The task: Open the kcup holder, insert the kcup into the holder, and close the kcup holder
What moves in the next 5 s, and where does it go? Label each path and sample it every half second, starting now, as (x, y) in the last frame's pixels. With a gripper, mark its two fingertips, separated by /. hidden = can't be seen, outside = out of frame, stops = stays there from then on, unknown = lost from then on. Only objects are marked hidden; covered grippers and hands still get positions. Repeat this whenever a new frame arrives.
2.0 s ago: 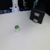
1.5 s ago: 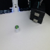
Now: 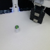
black k-cup holder drawer with silver handle: (38, 12) (38, 12) (38, 12) (38, 13) (38, 13) (37, 14) (37, 16) (37, 17) (37, 18) stops
robot gripper with teal finger pads: (35, 11)/(41, 13) (34, 13)/(40, 16) (34, 15)/(40, 17) (34, 15)/(39, 17) (34, 16)/(39, 18) (33, 18)/(39, 20) (33, 20)/(38, 22) (32, 21)/(38, 24) (31, 23)/(37, 26) (31, 23)/(37, 26) (31, 23)/(38, 27)

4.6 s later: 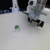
robot gripper with teal finger pads: (31, 23)/(37, 26) (30, 23)/(38, 27) (29, 23)/(36, 28) (27, 22)/(33, 28) (25, 20)/(28, 29) (23, 21)/(24, 30) (20, 23)/(20, 31) (18, 24)/(18, 32) (18, 25)/(18, 32) (17, 26)/(18, 31) (17, 27)/(17, 31)

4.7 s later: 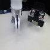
white k-cup with green lid: (17, 29) (17, 29) (19, 25) (20, 22) (23, 18) (27, 14) (31, 11) (35, 9) (36, 10) (36, 11) (37, 12)
robot gripper with teal finger pads: (17, 27)/(17, 31) (17, 27)/(17, 31) (19, 24)/(20, 27) (21, 20)/(22, 23) (23, 16)/(24, 20) (27, 12)/(29, 16) (31, 9)/(34, 11) (33, 8)/(37, 10) (35, 9)/(38, 11) (35, 10)/(38, 12) (35, 10)/(39, 12)

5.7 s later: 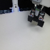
white k-cup with green lid: (37, 12) (37, 12) (37, 13) (37, 13) (37, 14) (36, 15) stops
robot gripper with teal finger pads: (36, 11)/(39, 12) (36, 11)/(39, 12) (36, 11)/(39, 12) (36, 11)/(39, 13) (35, 13)/(39, 14) (35, 13)/(39, 15) (34, 13)/(41, 15) (34, 12)/(42, 14) (33, 14)/(41, 16) (31, 18)/(40, 22) (31, 22)/(40, 26)

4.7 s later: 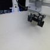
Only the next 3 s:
black k-cup holder drawer with silver handle: (36, 18) (36, 18) (37, 18) (37, 16) (37, 15) (38, 13) (38, 12)
robot gripper with teal finger pads: (31, 20)/(40, 24) (31, 23)/(40, 26) (31, 24)/(39, 25) (33, 23)/(40, 23) (34, 21)/(41, 21) (35, 18)/(41, 18) (36, 15)/(42, 15)

